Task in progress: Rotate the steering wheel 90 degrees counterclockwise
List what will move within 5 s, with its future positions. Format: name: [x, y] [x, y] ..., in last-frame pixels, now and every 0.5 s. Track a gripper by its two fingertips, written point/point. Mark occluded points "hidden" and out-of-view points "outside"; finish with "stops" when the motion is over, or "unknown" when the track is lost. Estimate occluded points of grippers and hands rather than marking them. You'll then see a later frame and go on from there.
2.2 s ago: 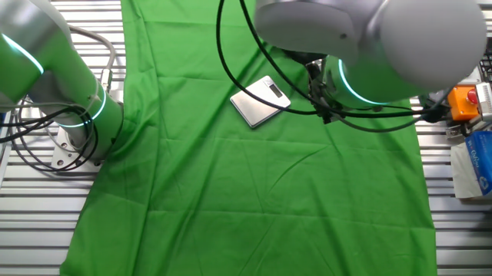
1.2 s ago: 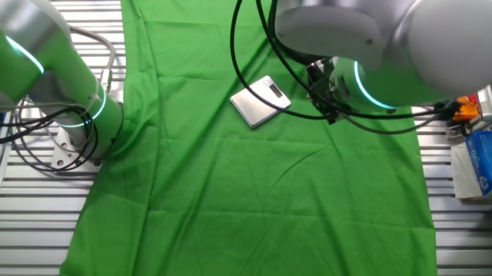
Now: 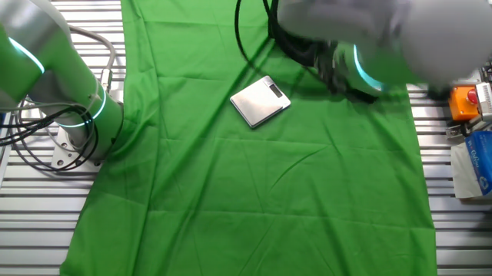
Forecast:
gripper: [318, 68]/[318, 68] [320, 40]/[320, 40] [320, 35]/[320, 35] [319, 35]/[319, 35] [319, 36]/[319, 36] [315, 32]/[315, 32] [303, 15]/[303, 15] [306, 4]/[306, 4] stops

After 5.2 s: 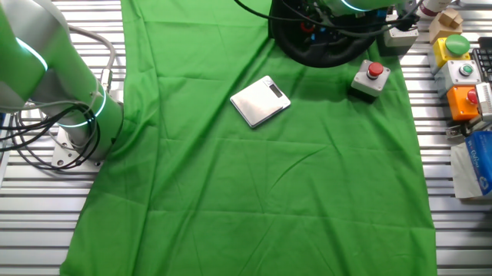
gripper: [306, 5]/[306, 5] [307, 5]/[307, 5] [306, 4]/[306, 4] [296, 1]/[296, 1] outside outside outside outside outside stops

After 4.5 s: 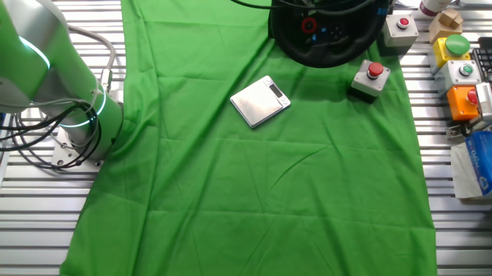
gripper: outside [296, 1]/[296, 1] outside outside outside outside outside [294, 3]/[294, 3] [302, 6]/[302, 6] [297, 1]/[297, 1] outside

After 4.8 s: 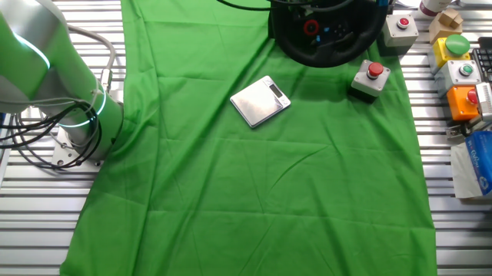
gripper: [291, 0]/[291, 0] [289, 1]/[289, 1] [290, 6]/[290, 6] [294, 10]/[294, 10] [297, 15]/[297, 15] [299, 17]/[299, 17] [293, 15]/[293, 15] [287, 17]/[287, 17] [293, 22]/[293, 22] [304, 25]/[304, 25] [303, 20]/[303, 20]

